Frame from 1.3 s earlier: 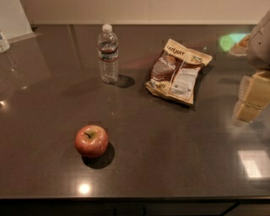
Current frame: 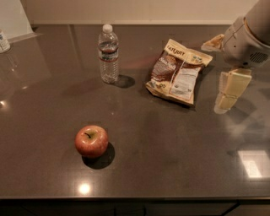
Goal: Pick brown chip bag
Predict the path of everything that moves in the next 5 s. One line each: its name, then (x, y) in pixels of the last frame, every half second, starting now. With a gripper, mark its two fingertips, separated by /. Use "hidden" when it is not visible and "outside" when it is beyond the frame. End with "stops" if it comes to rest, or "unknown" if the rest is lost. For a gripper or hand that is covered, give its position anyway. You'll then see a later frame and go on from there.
brown chip bag: (178, 73) (178, 73) (178, 73) (178, 73) (178, 73) (178, 73) (177, 72) (177, 72) (178, 69) (180, 64) (183, 57)
robot gripper: (202, 48)/(219, 112) (191, 51)/(212, 108) (180, 54)/(205, 104) (172, 57)/(200, 102) (170, 59)/(200, 102) (168, 61)/(200, 102) (167, 65)/(196, 100) (167, 70)/(190, 97) (170, 72)/(184, 89) (173, 70)/(182, 83) (177, 63)/(184, 75)

